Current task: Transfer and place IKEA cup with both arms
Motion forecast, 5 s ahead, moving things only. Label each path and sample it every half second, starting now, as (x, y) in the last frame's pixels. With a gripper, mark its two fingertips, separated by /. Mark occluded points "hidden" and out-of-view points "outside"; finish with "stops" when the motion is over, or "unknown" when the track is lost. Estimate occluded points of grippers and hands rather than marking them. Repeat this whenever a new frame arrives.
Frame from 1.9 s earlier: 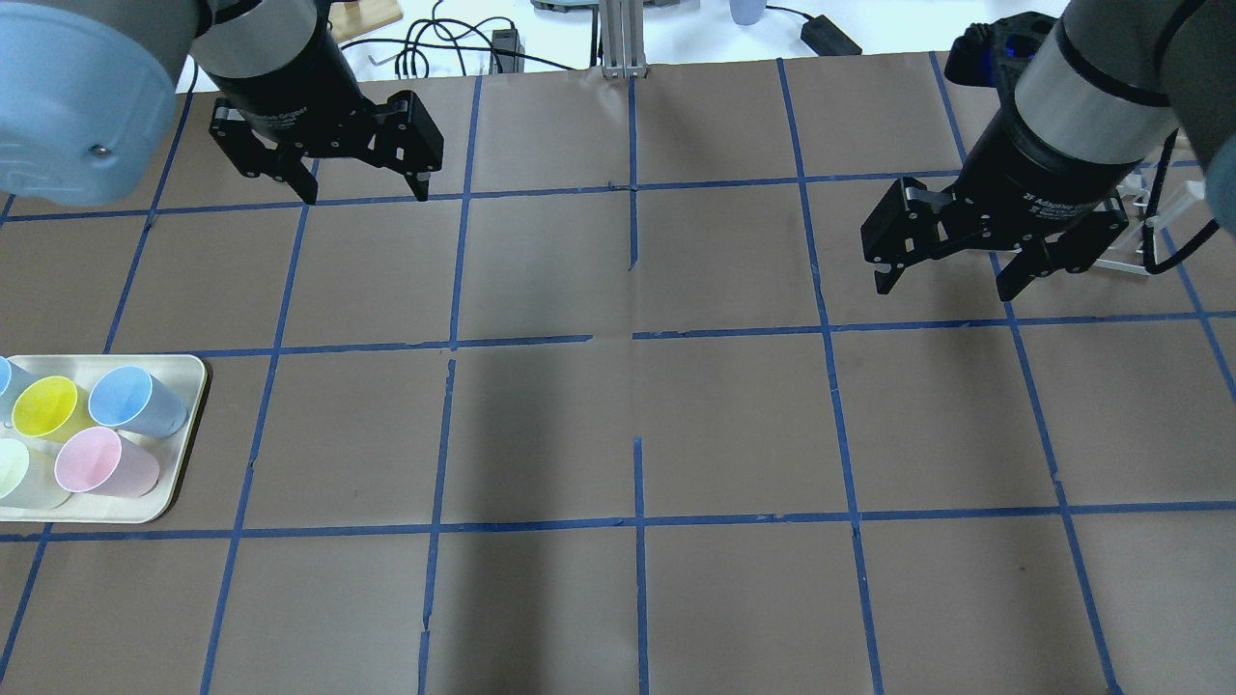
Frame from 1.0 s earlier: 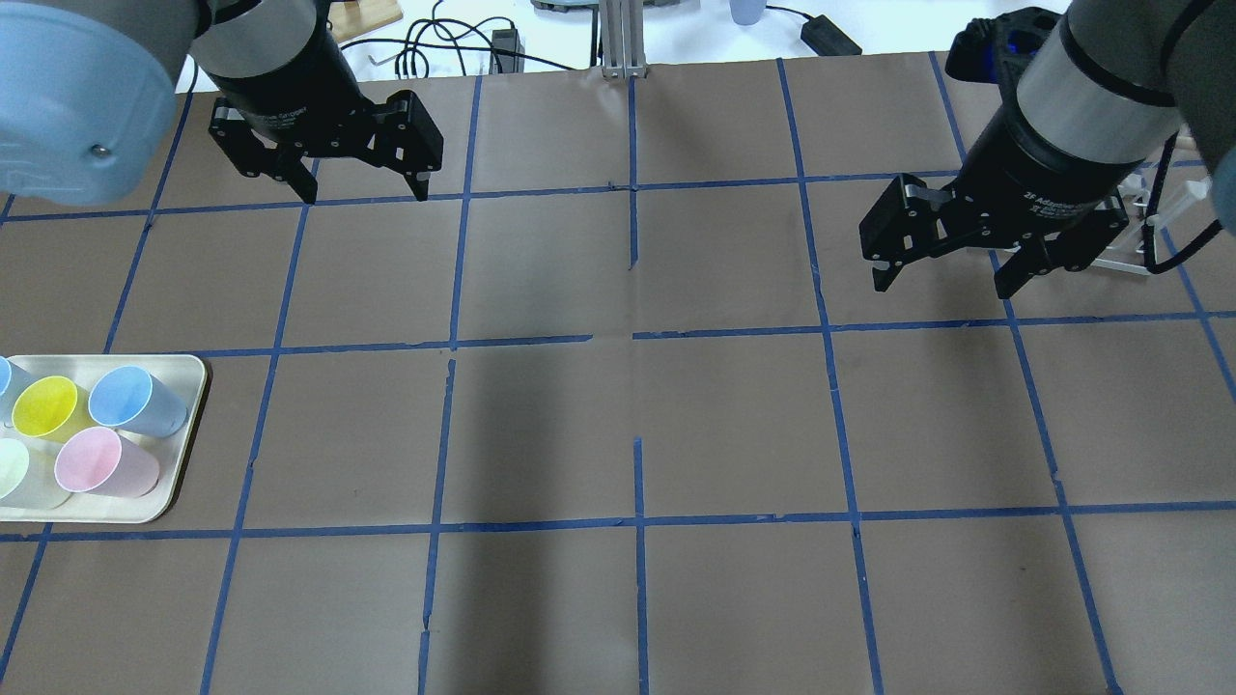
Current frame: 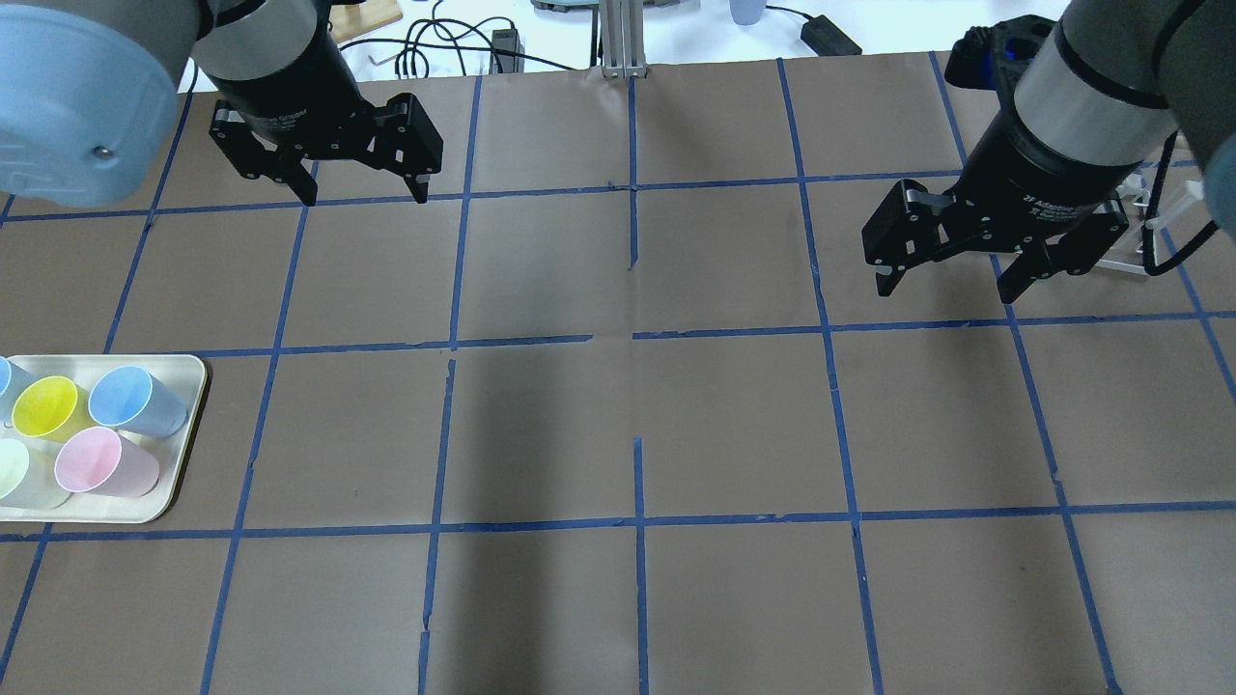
robot's right gripper: (887, 284)/(998, 291) (889, 285)/(999, 287) (952, 248)/(1049, 229) (1026, 212)/(1105, 176) (1053, 199)/(1112, 150) (1078, 206)/(1127, 154) (1070, 209)/(1116, 158) (1066, 203)/(1111, 153) (1061, 205)/(1104, 156) (1057, 210)/(1098, 163) (1060, 208)/(1093, 172)

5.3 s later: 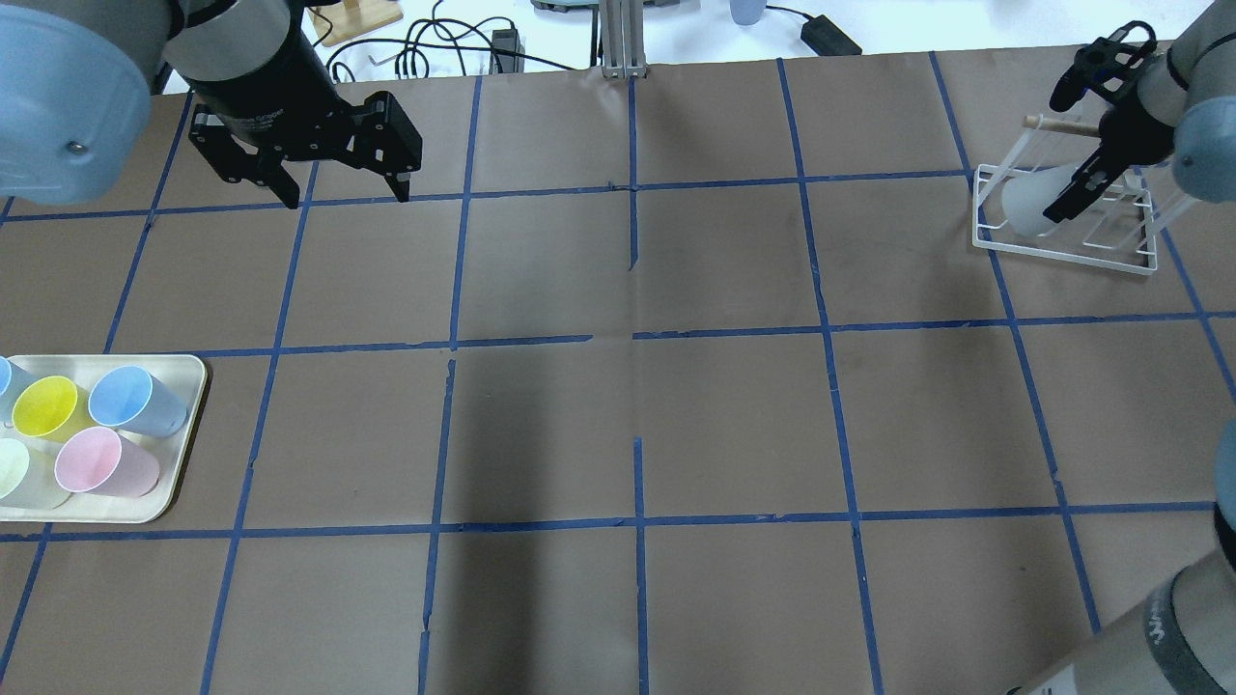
white plastic cup: (1039, 201) (1054, 191) (1082, 187) (1114, 183) (1074, 194) (948, 211) (848, 208) (775, 197) (741, 193) (718, 190) (692, 202)
robot's left gripper: (304, 198)/(403, 191) (303, 198)/(403, 191) (303, 198)/(403, 191) (310, 197)/(406, 184) (325, 196)/(407, 160) (349, 201)/(410, 144) (400, 210)/(438, 139) (469, 188)/(479, 102) (551, 205)/(555, 126) (603, 217)/(614, 138) (637, 215)/(654, 142)
robot's right gripper: (1064, 206)/(1096, 170) (1080, 196)/(1112, 159) (1111, 192)/(1146, 152) (1151, 188)/(1189, 145) (1110, 203)/(1143, 162) (959, 219)/(980, 194) (861, 222)/(870, 213) (785, 211)/(787, 211) (749, 207)/(751, 213) (733, 201)/(734, 212) (706, 211)/(709, 223)

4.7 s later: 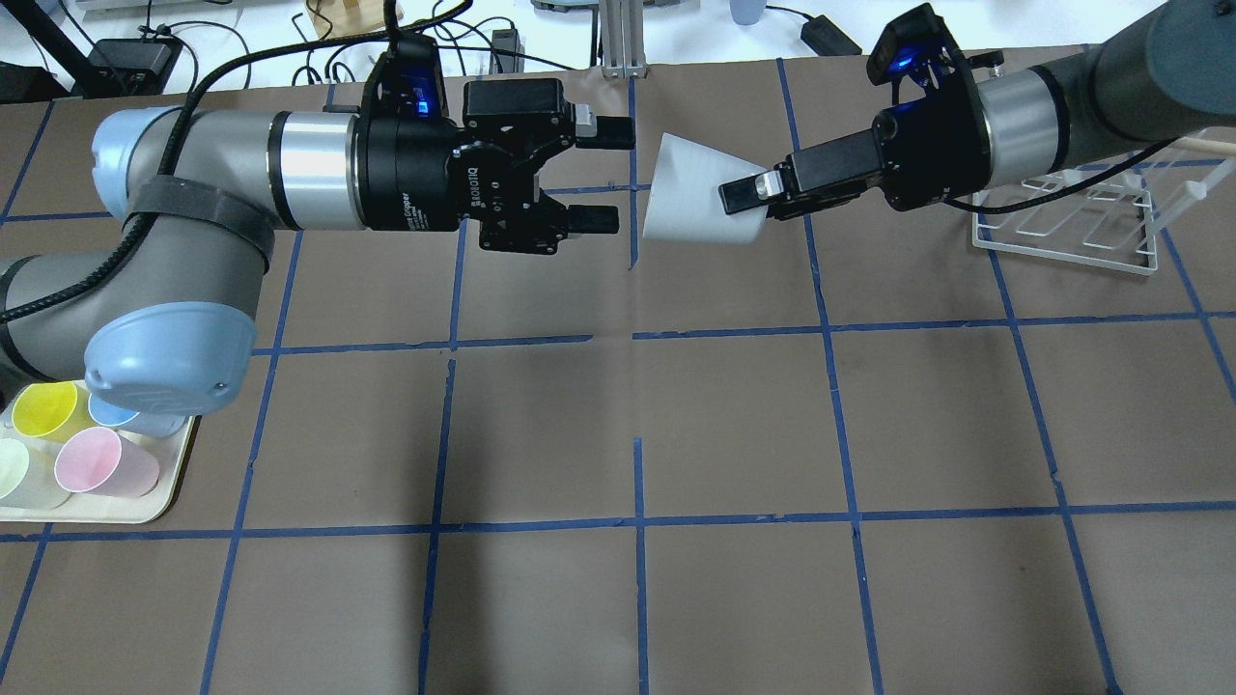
white plastic cup: (705, 193) (682, 209) (675, 214) (673, 213) (674, 209) (612, 220) (521, 239) (359, 285) (133, 323) (27, 351) hidden
robot's left gripper: (621, 215)/(635, 139) (641, 213)/(660, 142) (657, 201)/(670, 157) (666, 186)/(668, 181) (665, 181)/(665, 177) (642, 186)/(643, 184) (549, 203)/(551, 201) (395, 264)/(398, 263) (166, 314)/(169, 315) outside outside
robot's right gripper: (722, 202)/(724, 214) (699, 216)/(702, 227) (690, 221)/(694, 233) (688, 222)/(692, 233) (684, 199)/(691, 220) (705, 179)/(714, 214) (773, 173)/(788, 221) (818, 202)/(863, 253) (877, 245)/(962, 282) (866, 264)/(977, 284) (863, 302)/(979, 311)

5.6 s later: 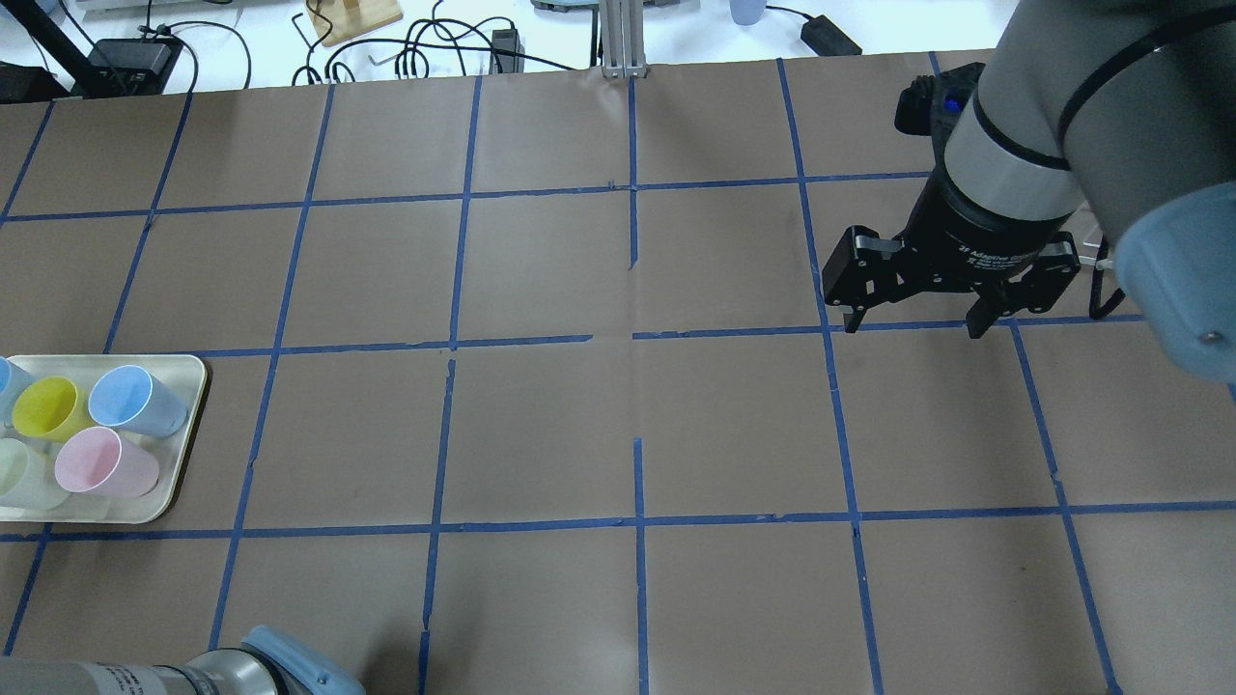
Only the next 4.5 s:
robot's left gripper: outside outside outside outside outside outside (39, 289)/(91, 307) (199, 262)/(270, 268) (301, 281)/(399, 268) (293, 262)/(397, 250)

